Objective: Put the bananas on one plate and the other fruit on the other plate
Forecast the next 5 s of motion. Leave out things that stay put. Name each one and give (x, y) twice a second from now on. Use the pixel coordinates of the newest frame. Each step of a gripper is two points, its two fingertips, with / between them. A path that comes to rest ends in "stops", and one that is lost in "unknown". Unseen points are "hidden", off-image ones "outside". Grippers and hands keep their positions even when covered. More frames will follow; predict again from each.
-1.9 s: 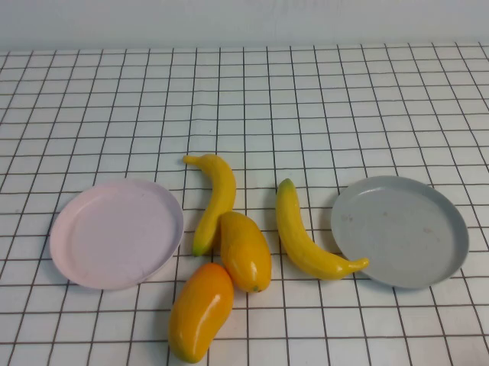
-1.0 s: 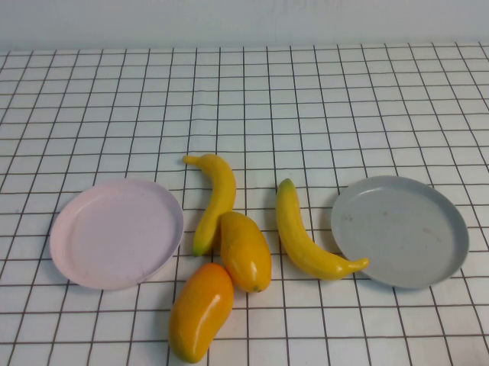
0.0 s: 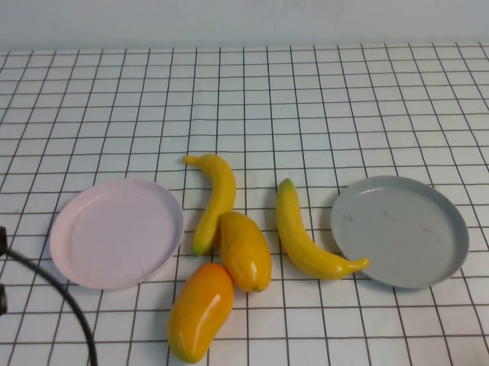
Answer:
orange mango: (201, 311) (201, 311) (201, 311) (200, 311) (183, 296) (126, 224) (94, 197) (99, 222) (92, 226) (78, 232) (85, 234)
robot's left gripper: outside (98, 231)/(99, 232) (157, 279)/(196, 312) (175, 284)/(216, 316) (184, 299)/(219, 325) (108, 158)/(151, 186) (61, 182)/(107, 190) (86, 213)/(134, 224) (117, 170)/(169, 176) (215, 213)/(269, 218) (213, 250)/(264, 255)

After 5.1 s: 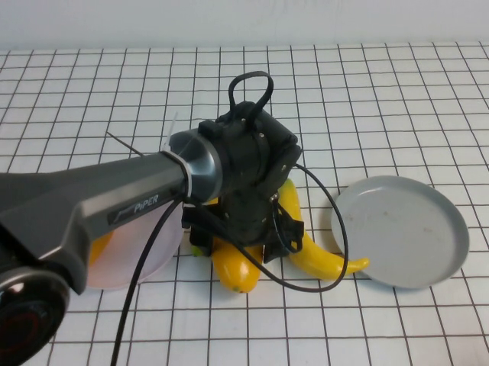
orange mango: (86, 234) (105, 239) (103, 239) (102, 239) (100, 239) (81, 240) (75, 240) stops
yellow-orange mango: (238, 252) (244, 239) (213, 234) (182, 228) (151, 223) (145, 230) (148, 240) stops
robot's left gripper: (211, 250)/(261, 256) (225, 234)/(266, 240) (172, 150)/(215, 159) (114, 208)/(156, 216) (127, 211)/(176, 223) (96, 162)/(154, 168) (78, 175)/(84, 175) outside outside outside outside

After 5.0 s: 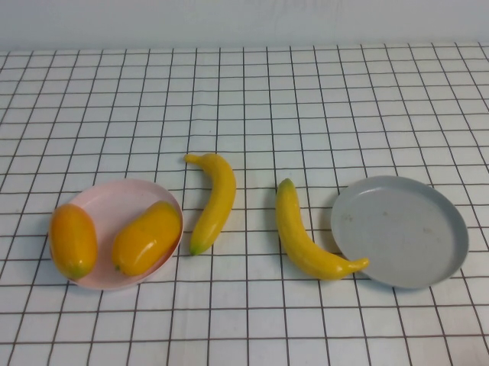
robot's right gripper: outside outside outside outside outside outside outside outside outside (471, 188)/(471, 188) (376, 202)/(381, 199)

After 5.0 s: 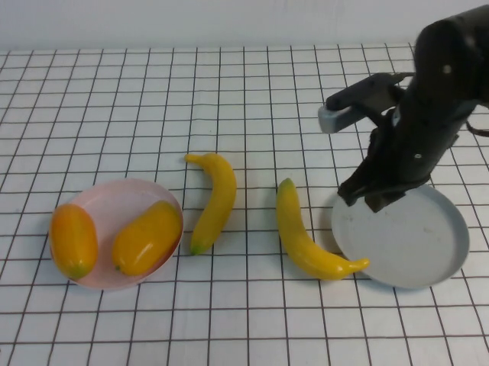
larger yellow banana: (306, 239) (300, 242) (288, 219) (376, 215) (445, 213) (440, 219) (434, 225) stops
smaller yellow banana: (217, 198) (217, 198) (217, 198) (217, 198) (217, 198) (217, 198) (217, 198) (217, 198) (219, 198) (223, 179) (268, 190)
robot's right gripper: (376, 202)/(381, 199) (311, 277)/(330, 246) (291, 247)/(304, 229) (320, 190)/(342, 177) (434, 227)/(460, 218) (423, 246)/(447, 237) (413, 216)/(445, 204) (250, 196)/(281, 187) (210, 190)/(238, 185) (218, 194)/(239, 190) (281, 149)/(304, 142)

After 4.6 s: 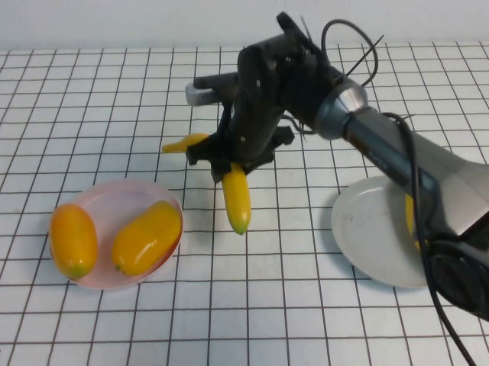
smaller yellow banana: (224, 174) (279, 193) (333, 213) (388, 233) stops
robot's right gripper: (219, 176)/(240, 171) (320, 174)/(344, 164) (395, 221)/(421, 215) (378, 228)/(410, 221) (403, 136)/(418, 134) outside outside outside outside outside outside

